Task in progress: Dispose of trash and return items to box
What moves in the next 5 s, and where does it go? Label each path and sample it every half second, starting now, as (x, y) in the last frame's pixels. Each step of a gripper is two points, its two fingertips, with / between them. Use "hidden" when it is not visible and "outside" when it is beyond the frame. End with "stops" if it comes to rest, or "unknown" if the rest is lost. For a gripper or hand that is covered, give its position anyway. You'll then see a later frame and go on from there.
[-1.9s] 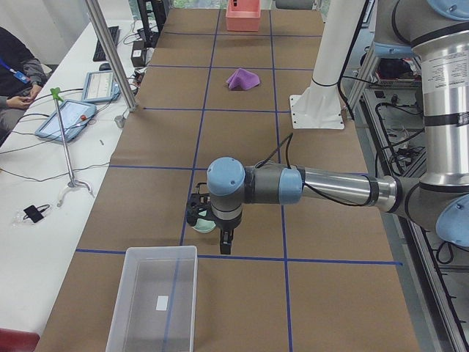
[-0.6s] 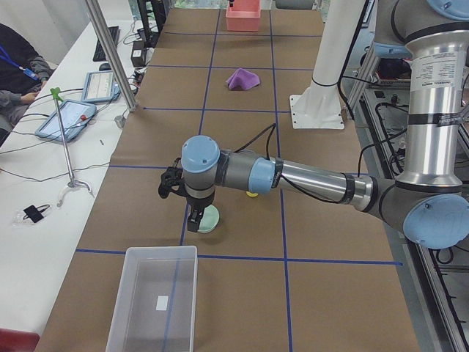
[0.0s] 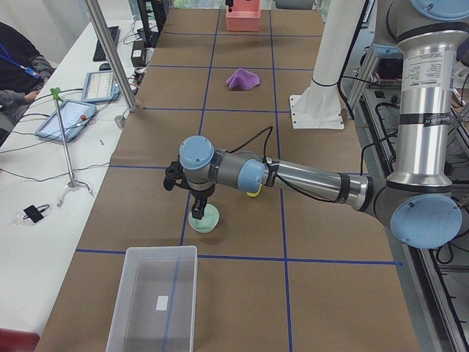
pale green bowl: (204, 219) (204, 219) (204, 219) (204, 219) (202, 213) (193, 209) (176, 209) (164, 220) (160, 246) (155, 271) (154, 274)
left gripper: (196, 219)/(198, 214) (187, 230)/(189, 224) (184, 235)/(186, 229) (187, 237)/(189, 230) (187, 231)/(189, 226) (178, 226)/(180, 223) (160, 229)/(162, 225) (149, 242)/(150, 237) (145, 267)/(147, 262) (141, 292)/(143, 287) (156, 256)/(158, 251)

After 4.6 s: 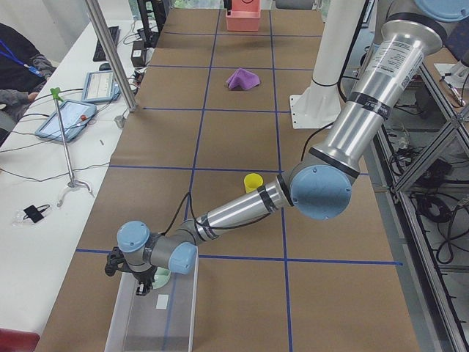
yellow cup: (253, 185) (253, 185) (253, 185) (253, 185) (253, 185) (253, 184) (253, 182) (253, 180) (225, 202) (192, 227) (159, 253)
left gripper: (141, 296)/(143, 290) (158, 250)/(160, 245) (175, 204)/(177, 199) (194, 182)/(196, 177) (216, 191)/(217, 185) (234, 198)/(236, 192) (237, 193)/(239, 188) (240, 188)/(242, 185) (212, 215)/(214, 211) (178, 246)/(181, 242) (145, 277)/(147, 273)

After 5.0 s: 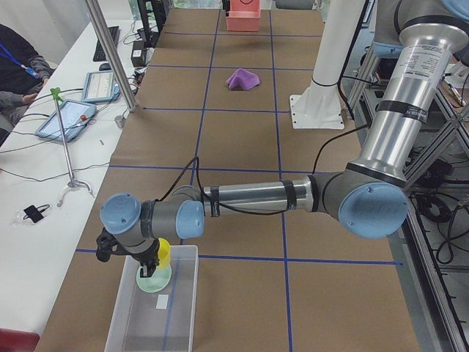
yellow cup: (159, 253) (163, 281) (166, 308) (166, 317) stops
left gripper: (145, 277)/(147, 273) (150, 305)/(152, 300) (154, 332)/(156, 327) (144, 336)/(147, 329) (142, 309)/(144, 301) (150, 266)/(152, 259) (157, 235)/(159, 229) (161, 232)/(163, 227) (165, 229)/(168, 224) stops
right gripper: (227, 16)/(227, 15) (227, 16)/(227, 15) (227, 17)/(227, 15) (226, 17)/(226, 15) (227, 23)/(227, 22) (228, 35)/(228, 33) (231, 46)/(231, 44) (236, 58)/(236, 55) (241, 70)/(242, 67) (242, 75)/(243, 73) (239, 73)/(240, 71)

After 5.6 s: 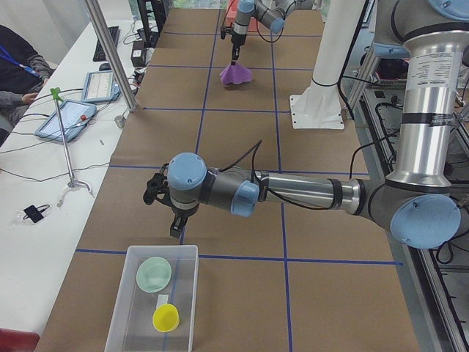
purple cloth: (236, 74) (232, 46) (228, 18) (237, 13) (246, 8) (249, 9) (249, 12) stops
left gripper: (174, 238)/(177, 232) (193, 258)/(195, 253) (211, 279)/(213, 274) (211, 278)/(212, 273) (211, 277)/(212, 272) (216, 280)/(216, 274) (222, 283)/(222, 278) (223, 277)/(224, 272) (223, 268)/(224, 262) stops
right gripper: (233, 65)/(234, 63) (229, 37)/(229, 35) (224, 8)/(225, 7) outside outside outside outside outside (231, 4)/(231, 2) stops

